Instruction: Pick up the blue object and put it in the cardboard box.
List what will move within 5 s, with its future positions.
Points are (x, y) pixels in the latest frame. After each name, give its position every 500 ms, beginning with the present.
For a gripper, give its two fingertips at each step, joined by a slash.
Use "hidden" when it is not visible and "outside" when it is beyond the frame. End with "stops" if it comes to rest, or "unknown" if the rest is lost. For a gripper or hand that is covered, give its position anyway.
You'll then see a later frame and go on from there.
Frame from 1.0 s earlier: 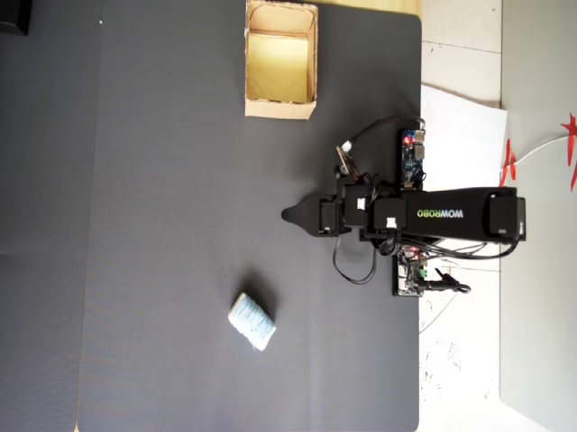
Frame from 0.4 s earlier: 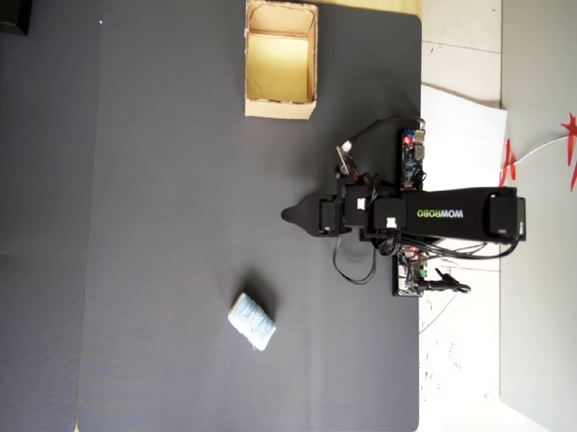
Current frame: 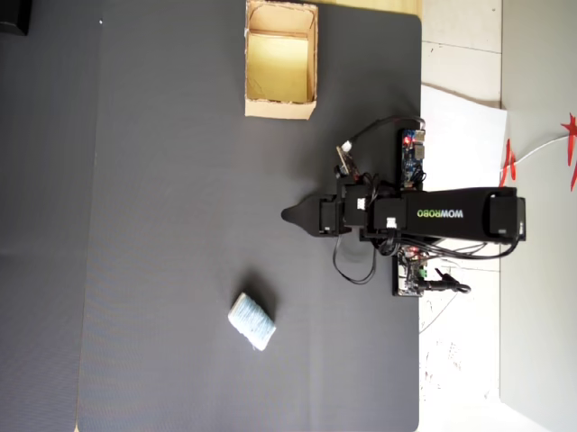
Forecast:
black robot gripper: (282, 214)/(290, 214) (282, 214)/(290, 214) (282, 214)/(290, 214) (282, 214)/(290, 214) (283, 220)/(291, 219) (283, 230)/(292, 227) (284, 240)/(293, 235) (290, 262)/(298, 250) (299, 293)/(307, 270) (287, 321)/(301, 286) (261, 341)/(281, 304)

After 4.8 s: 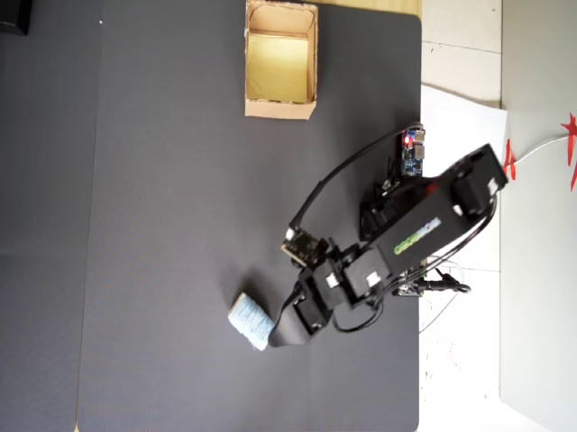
light blue yarn spool: (252, 321) (252, 321) (252, 321) (253, 314) (258, 237) (276, 148) (287, 84) (281, 47) (272, 56) stops
black robot gripper: (270, 343)/(289, 301) (249, 339)/(270, 309) (245, 337)/(264, 312) (243, 330)/(261, 309) (247, 243)/(266, 238) (269, 141)/(279, 158) (283, 68)/(286, 97) (286, 40)/(287, 79) (272, 65)/(277, 102) (266, 174)/(276, 183) (278, 212)/(287, 212)

